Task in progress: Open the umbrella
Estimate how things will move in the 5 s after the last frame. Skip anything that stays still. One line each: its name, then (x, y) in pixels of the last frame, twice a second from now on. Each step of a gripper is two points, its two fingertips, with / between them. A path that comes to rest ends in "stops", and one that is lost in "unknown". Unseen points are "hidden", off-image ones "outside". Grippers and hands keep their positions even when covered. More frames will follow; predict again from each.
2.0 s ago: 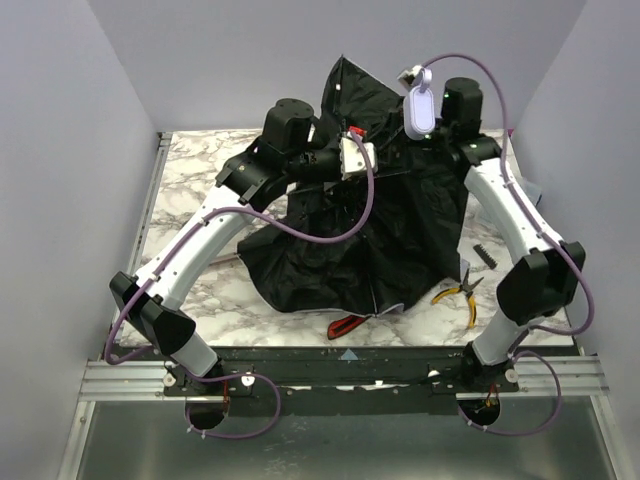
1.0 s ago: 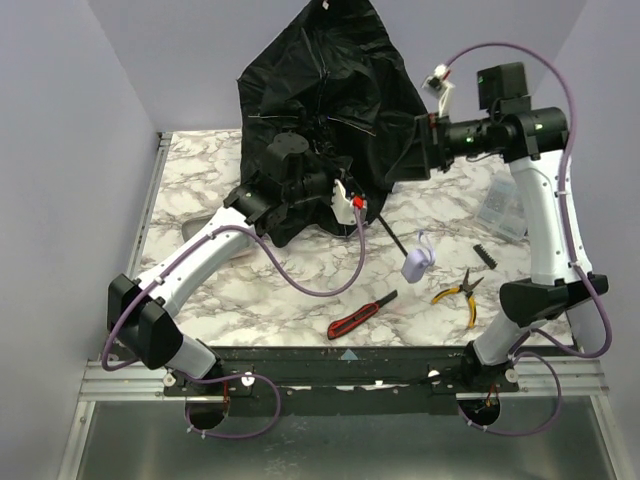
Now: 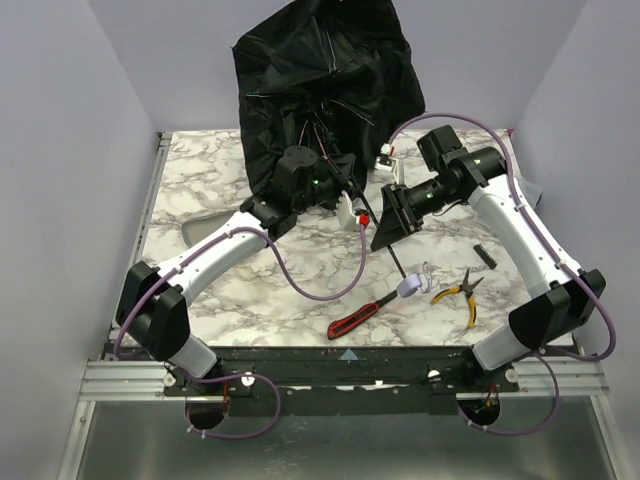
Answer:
lavender umbrella with black lining: (325, 100) (305, 102) (318, 82) (311, 77) (309, 75) (313, 68) (300, 62) (279, 62) (284, 73) (318, 93) (310, 96)
robot's left gripper: (355, 158)/(354, 160) (345, 133)/(343, 163) (291, 127)/(319, 151) (313, 120)/(327, 111) (328, 105)/(333, 99) (332, 96)/(335, 92) (315, 80)/(318, 76) (295, 64)/(300, 61) (272, 80)/(291, 92) (275, 127)/(283, 154) (307, 125)/(309, 147)
robot's right gripper: (371, 246)/(375, 245) (365, 238)/(365, 238) (355, 224)/(355, 224) (354, 220)/(354, 221) (354, 223)/(354, 224) (355, 231)/(355, 231) (353, 231)/(353, 231) (337, 220)/(337, 219) (347, 230)/(347, 230) stops

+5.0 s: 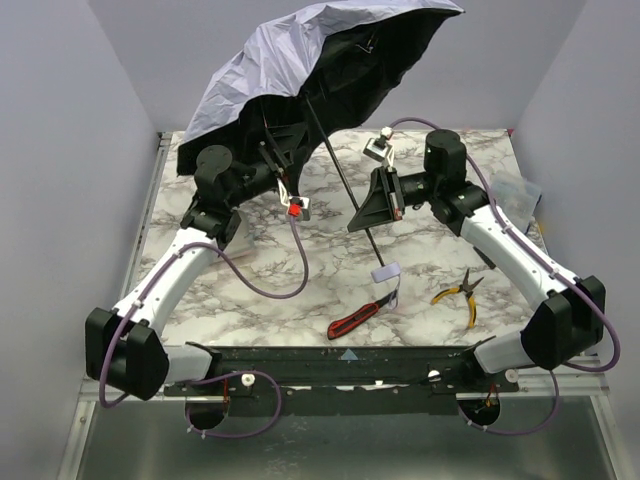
lavender umbrella with black lining: (310, 96) (305, 105) (340, 148) (362, 215) (355, 255) (347, 247) (320, 203) (275, 182) (268, 176) (232, 138) (201, 119)
light grey zip case: (218, 238) (218, 238) (218, 238) (213, 261) (213, 261) (213, 261) (213, 261) (213, 261) hidden (213, 261) (213, 261)
robot's left gripper: (307, 125)/(310, 147) (336, 121)/(336, 122) (348, 114)/(348, 118) (366, 106)/(366, 109) (384, 152)/(384, 154) (379, 138)/(379, 157) (316, 58)/(338, 88) (372, 96)/(378, 111) (351, 110)/(352, 112) (327, 74)/(328, 77) (304, 69)/(304, 72)
robot's right gripper: (348, 228)/(348, 228) (351, 229)/(350, 230) (425, 115)/(426, 104) (410, 118)/(421, 88) (379, 116)/(385, 91) (373, 100)/(374, 99) (418, 54)/(419, 54) (412, 52)/(413, 53) (406, 68)/(407, 69) (411, 136)/(443, 128) (414, 119)/(439, 77)

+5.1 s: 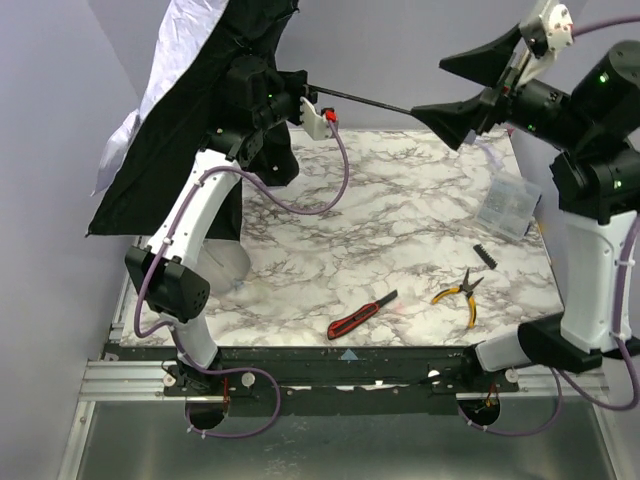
lavender umbrella with black lining: (195, 115) (205, 115) (206, 114) (216, 106) (245, 95) (250, 100) (264, 99) (275, 105) (266, 111) (267, 111) (307, 78)
robot's left gripper: (304, 73)/(304, 76) (297, 87)/(296, 90) (288, 85)/(287, 88) (286, 73)/(285, 75) (267, 40)/(266, 44) (264, 37)/(263, 41) (264, 43)/(263, 46) (264, 58)/(263, 63) (252, 62)/(251, 66) (271, 59)/(269, 74) (309, 87)/(304, 113)
robot's right gripper: (412, 105)/(439, 61) (385, 179)/(403, 149) (412, 179)/(414, 176) (406, 179)/(407, 178) (399, 177)/(400, 176) (395, 178)/(396, 177) (391, 185)/(392, 183) (392, 197)/(393, 195) (384, 196)/(385, 194) (381, 217)/(382, 216) (376, 206)/(377, 206)

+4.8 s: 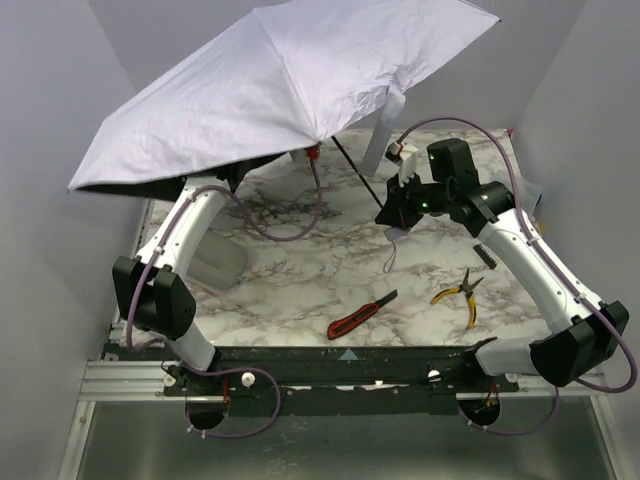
lavender umbrella with black lining: (285, 98) (340, 48) (321, 34) (300, 25) (290, 65) (275, 70) (342, 120) (295, 138) (295, 132) (280, 150) (255, 175)
robot's left gripper: (299, 72)/(294, 95) (308, 98)/(313, 133) (328, 85)/(343, 100) (341, 66)/(354, 69) (356, 60)/(357, 60) (335, 101)/(337, 101) (330, 156)/(333, 156) (334, 151)/(337, 151) (323, 154)/(325, 154) (313, 176)/(326, 177) (294, 208)/(323, 211)
robot's right gripper: (377, 217)/(378, 216) (372, 198)/(373, 198) (363, 188)/(363, 187) (358, 201)/(358, 200) (354, 220)/(354, 212) (370, 235)/(384, 213) (388, 271)/(403, 238) (391, 281)/(404, 247) (392, 286)/(405, 252) (394, 291)/(406, 257) (394, 294)/(406, 259)

